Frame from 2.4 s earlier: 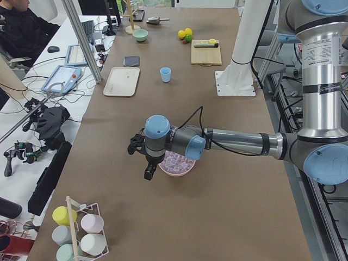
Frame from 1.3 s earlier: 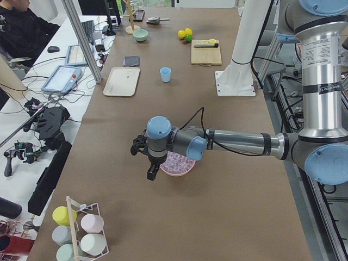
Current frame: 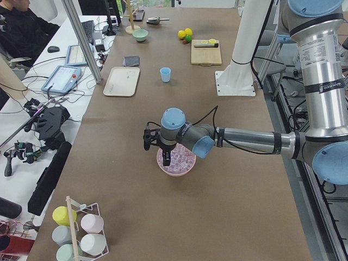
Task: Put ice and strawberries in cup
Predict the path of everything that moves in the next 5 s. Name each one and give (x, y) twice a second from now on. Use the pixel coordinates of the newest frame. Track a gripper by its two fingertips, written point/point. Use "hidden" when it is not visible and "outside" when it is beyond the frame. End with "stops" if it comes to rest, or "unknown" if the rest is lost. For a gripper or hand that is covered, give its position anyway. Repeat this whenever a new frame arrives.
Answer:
robot's left gripper: (164, 163)/(164, 147) (169, 166)/(162, 150) (173, 174)/(162, 159) (174, 172)/(161, 161) (175, 167)/(160, 159) (180, 169)/(165, 163) (182, 168)/(167, 164) (184, 168)/(170, 164) (185, 172)/(171, 168) (182, 172)/(173, 170) (181, 165)/(176, 164)

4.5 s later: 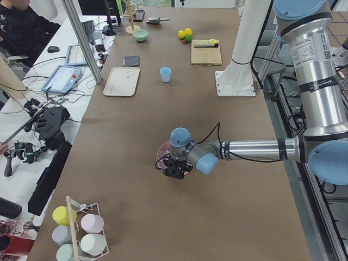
robot's left gripper: (183, 173)/(172, 170) (181, 166)/(176, 165) (180, 151)/(176, 149) (172, 115)/(168, 113) (174, 91)/(172, 87) (170, 80)/(170, 77) (169, 70)/(169, 67) (166, 69)/(167, 66) (166, 71)/(166, 64) (158, 84)/(161, 75) (153, 114)/(160, 104)
robot's right gripper: (183, 5)/(181, 1) (183, 5)/(182, 1) (183, 5)/(182, 2) (183, 5)/(181, 1) (183, 7)/(180, 3) (183, 8)/(180, 4) (183, 9)/(180, 5) (183, 9)/(181, 5) (183, 9)/(181, 6) (183, 9)/(181, 6) (183, 12)/(180, 8)

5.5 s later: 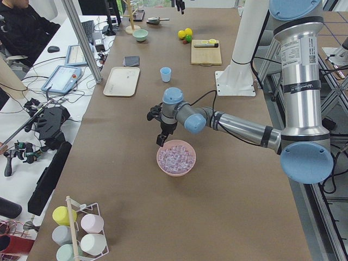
clear ice cube: (180, 166) (180, 166) (180, 166) (180, 166) (180, 166) (180, 166) (180, 166) (180, 166) (181, 165) (180, 162) (168, 144)
robot's left gripper: (161, 146)/(170, 135) (167, 160)/(176, 149) (170, 163)/(176, 154) (173, 164)/(177, 156) (176, 163)/(180, 156) (178, 165)/(182, 157) (181, 166)/(184, 159) (182, 168)/(184, 160) (182, 167)/(184, 162) (183, 163)/(184, 159) (170, 149)/(172, 145)

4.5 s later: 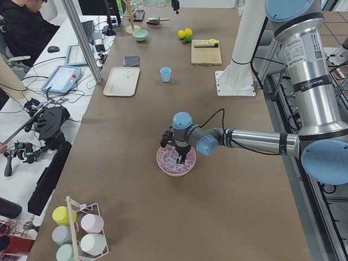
clear ice cube: (181, 164) (169, 146) (163, 118) (159, 86) (163, 75) (165, 73) (167, 72) hidden hidden hidden hidden
robot's left gripper: (183, 164)/(184, 160) (173, 152)/(175, 148) (150, 117)/(152, 113) (157, 87)/(158, 85) (162, 75)/(163, 73) (166, 71)/(166, 69) (167, 72)/(168, 66) (155, 83)/(158, 73) (147, 104)/(150, 94) (150, 124)/(157, 113) (162, 146)/(167, 132)
robot's right gripper: (177, 13)/(175, 10) (177, 13)/(175, 10) (177, 13)/(174, 10) (172, 16)/(169, 13) (170, 17)/(168, 14) (170, 17)/(168, 14) (170, 17)/(168, 14) (171, 17)/(168, 14) stops

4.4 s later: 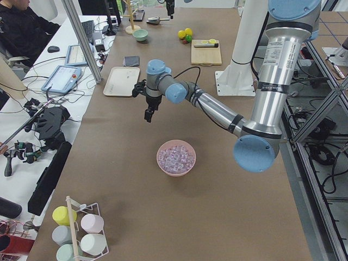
robot's left gripper: (149, 122)/(156, 111) (161, 144)/(166, 131) (171, 158)/(167, 142) (170, 161)/(161, 146) (172, 159)/(161, 146) (174, 161)/(163, 149) (177, 163)/(167, 153) (179, 164)/(171, 157) stops
robot's right gripper: (171, 18)/(169, 15) (173, 18)/(170, 15) (175, 18)/(172, 15) (176, 18)/(173, 15) (178, 18)/(175, 15) (179, 17)/(175, 15) (180, 17)/(176, 14) (180, 16)/(177, 14) (180, 16)/(177, 13) stops

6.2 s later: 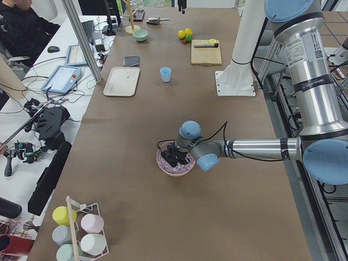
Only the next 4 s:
clear ice cube: hidden hidden hidden (179, 149) (170, 123) (160, 96) (158, 82) (163, 74) (167, 67)
robot's left gripper: (177, 163)/(172, 158) (178, 158)/(175, 155) (181, 156)/(178, 153) (179, 151)/(176, 148) (169, 129)/(166, 125) (159, 97)/(157, 94) (162, 76)/(161, 73) (169, 67)/(167, 64) (170, 67)/(169, 65)

